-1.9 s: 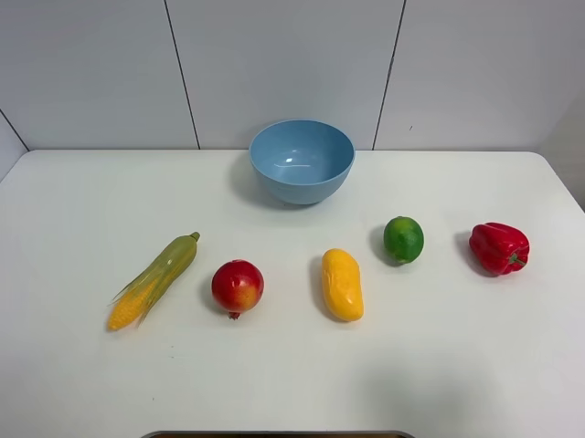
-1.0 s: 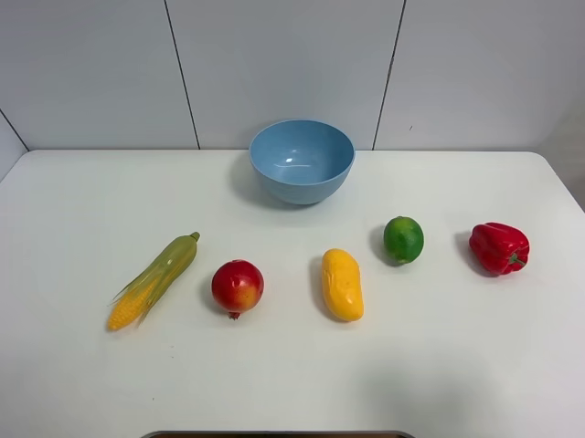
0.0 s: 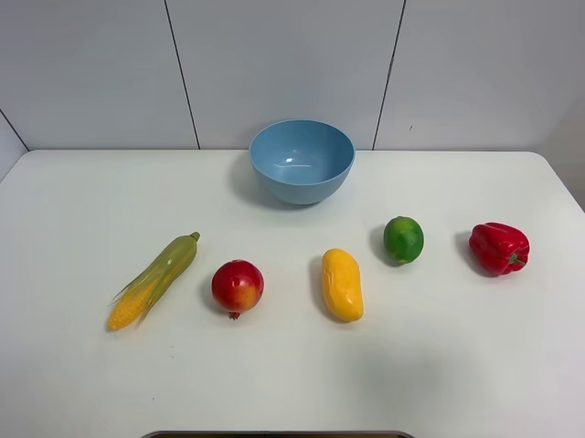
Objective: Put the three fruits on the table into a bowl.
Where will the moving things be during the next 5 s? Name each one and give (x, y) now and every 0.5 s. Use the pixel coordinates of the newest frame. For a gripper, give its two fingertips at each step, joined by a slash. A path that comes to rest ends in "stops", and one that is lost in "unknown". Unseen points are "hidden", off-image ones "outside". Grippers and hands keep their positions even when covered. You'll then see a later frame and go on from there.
green lime: (403, 240) (403, 240) (403, 240) (403, 240) (403, 240) (403, 240) (403, 240) (404, 240) (405, 240) (406, 240) (408, 192)
right gripper: outside outside (495, 152)/(583, 162) (420, 171)/(498, 180) (402, 199)/(473, 203) (383, 219)/(449, 222) (378, 235)/(441, 237) (377, 244)/(435, 244) (380, 246)/(431, 246) (383, 248)/(427, 247) (383, 198)/(429, 198)

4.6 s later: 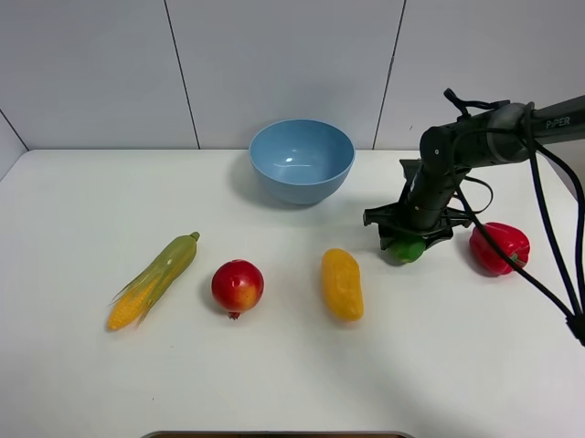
green lime: (406, 240) (409, 173) (392, 143) (358, 141) (324, 140) (305, 144) (299, 153) (300, 168) stops
right gripper: (384, 248)/(426, 247) (383, 178)/(430, 179) (365, 147)/(412, 148) (334, 148)/(376, 147) (304, 148)/(339, 146) (286, 154)/(319, 150) (281, 163)/(314, 159) (275, 160)/(325, 156) (282, 94)/(349, 91) (286, 106)/(364, 109) (295, 167)/(376, 177)

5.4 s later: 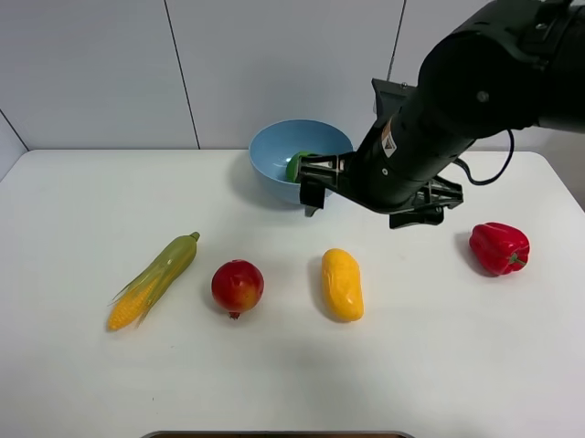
yellow mango: (342, 285) (342, 285) (342, 285) (342, 285) (342, 285) (342, 285) (344, 285) (351, 287) (354, 271) (367, 197) (379, 123)
right gripper: (308, 215)/(391, 227) (315, 256)/(396, 266) (313, 268)/(388, 273) (313, 277)/(384, 279) (312, 288)/(380, 288) (314, 296)/(379, 295) (319, 296)/(378, 294) (330, 296)/(373, 293) (331, 280)/(375, 278) (343, 208)/(391, 209) (355, 139)/(403, 141)

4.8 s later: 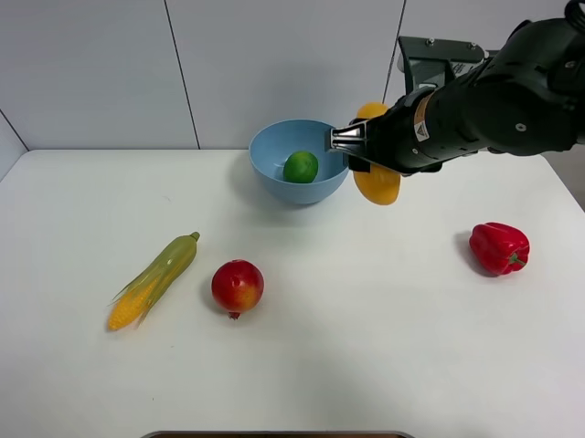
yellow mango: (376, 153) (384, 90) (352, 70) (336, 89) (319, 109) (303, 128) (287, 167) stops
right gripper: (351, 167)/(400, 169) (360, 108)/(406, 112) (333, 92)/(373, 91) (318, 110)/(356, 109) (303, 129)/(339, 126) (289, 147)/(321, 143) (279, 151)/(328, 147) (281, 107)/(342, 102) outside outside outside

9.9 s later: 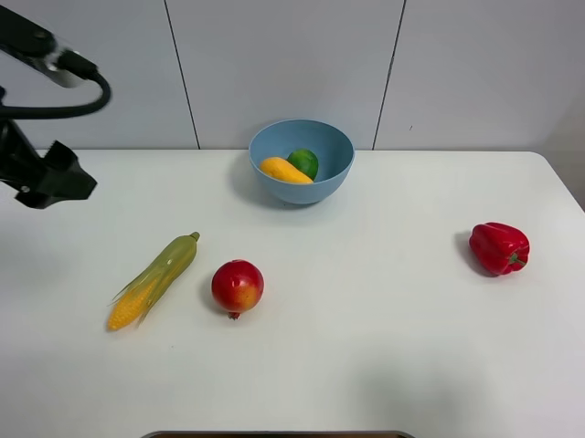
red pomegranate: (238, 287) (238, 287) (238, 287) (238, 287) (238, 287) (238, 287) (238, 287) (235, 285) (239, 257) (255, 172) (274, 116)
left gripper: (92, 191)/(27, 158) (170, 227)/(109, 189) (231, 258)/(173, 218) (250, 277)/(196, 241) (254, 291)/(205, 256) (258, 302)/(210, 267) (261, 308)/(212, 273) (258, 304)/(215, 274) (264, 275)/(221, 247) (281, 193)/(237, 163) (299, 139)/(257, 109)

